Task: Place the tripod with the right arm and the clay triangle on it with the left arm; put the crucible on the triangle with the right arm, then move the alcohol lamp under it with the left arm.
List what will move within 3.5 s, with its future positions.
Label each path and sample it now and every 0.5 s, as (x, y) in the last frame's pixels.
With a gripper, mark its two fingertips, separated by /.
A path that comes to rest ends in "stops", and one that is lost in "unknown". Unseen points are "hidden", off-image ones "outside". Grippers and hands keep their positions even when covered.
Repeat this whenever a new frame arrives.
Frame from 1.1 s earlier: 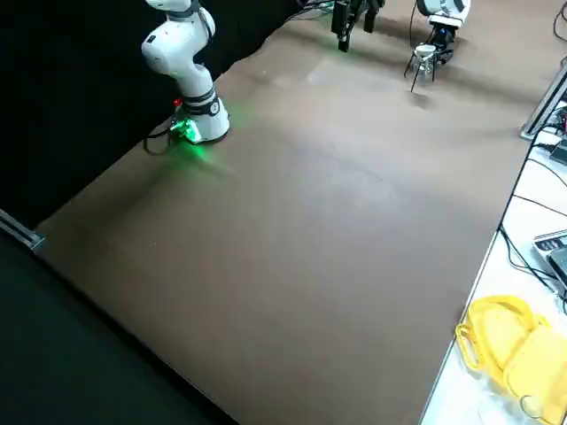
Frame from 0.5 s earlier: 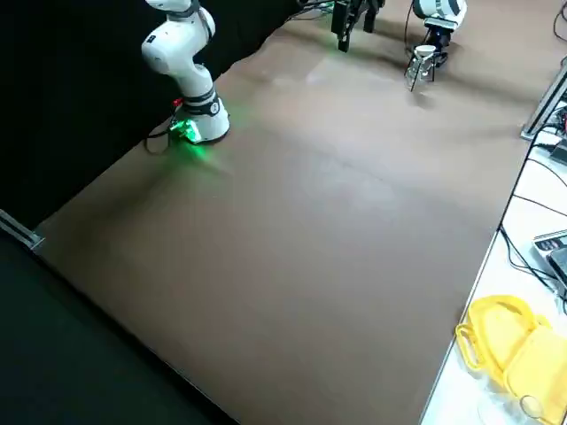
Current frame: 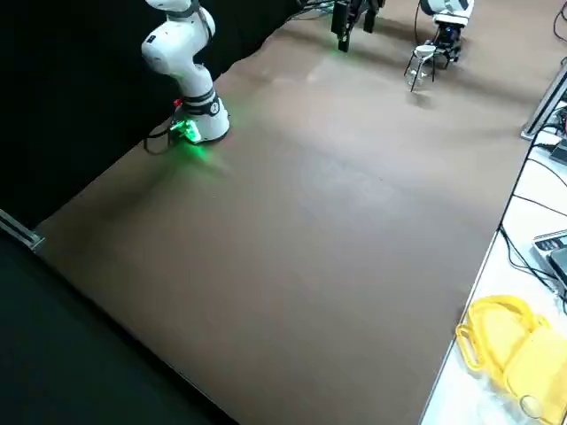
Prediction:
robot's left gripper: (426, 61)/(447, 66) (447, 42)/(470, 45) (469, 17)/(492, 24) outside/(502, 7) outside outside outside outside

